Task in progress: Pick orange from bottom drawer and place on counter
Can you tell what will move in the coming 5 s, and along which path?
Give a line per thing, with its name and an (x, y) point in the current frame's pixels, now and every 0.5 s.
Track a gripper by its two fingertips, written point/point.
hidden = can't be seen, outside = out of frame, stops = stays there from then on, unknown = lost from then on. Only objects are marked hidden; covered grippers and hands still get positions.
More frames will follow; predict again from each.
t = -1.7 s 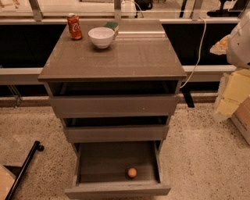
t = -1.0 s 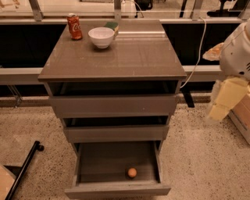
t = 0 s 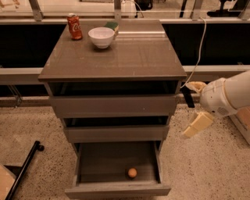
robot gripper with yellow fingers: (184, 137)/(186, 85) (180, 146)/(184, 96) (176, 154)/(182, 107) (170, 163)/(178, 120) (161, 173)/(171, 135) (153, 179)/(165, 145) (148, 179)/(161, 147) (143, 179)/(156, 148) (138, 178)/(151, 149) (133, 176)/(146, 151) (130, 175)/(144, 152)

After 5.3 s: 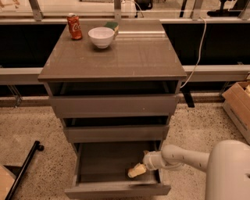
orange: (132, 173) (132, 173) (132, 173) (132, 173) (132, 173) (132, 173) (130, 175) (132, 172) (136, 168) (145, 166) (154, 166)
robot gripper with yellow fingers: (130, 175)/(144, 152) (126, 177)/(140, 156) (122, 179)/(136, 160) (120, 180)/(134, 163) (121, 181)/(135, 164) (123, 181)/(135, 166) (126, 178)/(133, 170) (128, 176)/(134, 167) (132, 171)/(137, 162) (141, 171)/(143, 159) (152, 173)/(152, 159)

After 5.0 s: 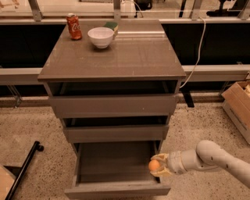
orange: (154, 166) (163, 149) (170, 135) (177, 133) (181, 121) (181, 105) (179, 90) (167, 71) (158, 52) (151, 37) (146, 33)
robot gripper with yellow fingers: (152, 173)/(152, 159) (160, 158)/(161, 141) (167, 144)/(167, 126) (174, 143)/(175, 123) (179, 131)/(177, 112) (181, 116)/(175, 97) (179, 101)/(170, 82) (166, 82)/(159, 63) (156, 62)/(152, 42) (148, 47)/(148, 27) (143, 42)/(144, 23)

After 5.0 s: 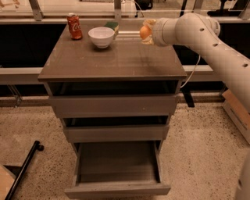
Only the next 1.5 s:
orange: (146, 33) (141, 45) (138, 50) (137, 50)
robot gripper with yellow fingers: (143, 42)/(144, 23) (137, 54)/(138, 37) (135, 58)/(135, 42) (133, 58)/(134, 42)

